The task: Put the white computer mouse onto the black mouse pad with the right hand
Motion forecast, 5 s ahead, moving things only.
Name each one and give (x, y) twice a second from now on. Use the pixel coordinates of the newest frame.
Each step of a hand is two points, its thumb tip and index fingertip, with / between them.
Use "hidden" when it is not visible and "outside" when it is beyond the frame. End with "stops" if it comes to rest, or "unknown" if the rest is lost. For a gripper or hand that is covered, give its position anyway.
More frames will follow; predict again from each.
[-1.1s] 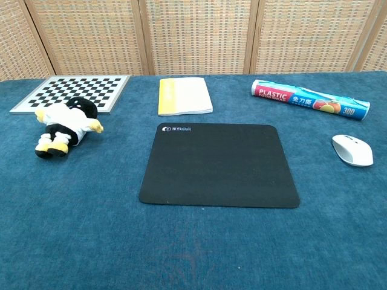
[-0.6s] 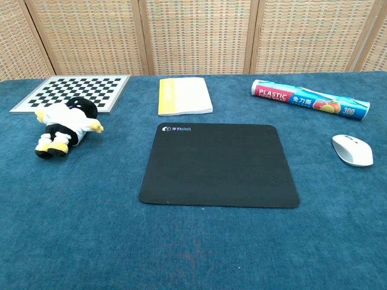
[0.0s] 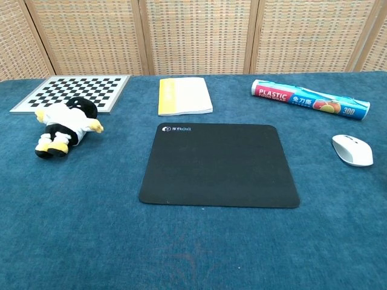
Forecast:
white computer mouse: (353, 150) (353, 150) (353, 150) (341, 147) (313, 140) (308, 138) (308, 138) (306, 137) (288, 134) (224, 146) (198, 159)
right robot hand: outside outside outside outside (343, 127)/(317, 138) (338, 133)/(304, 120) (334, 149)/(292, 117) (320, 144)/(293, 128) (303, 140)/(274, 125) (243, 149)/(203, 141) (215, 156)/(178, 155)

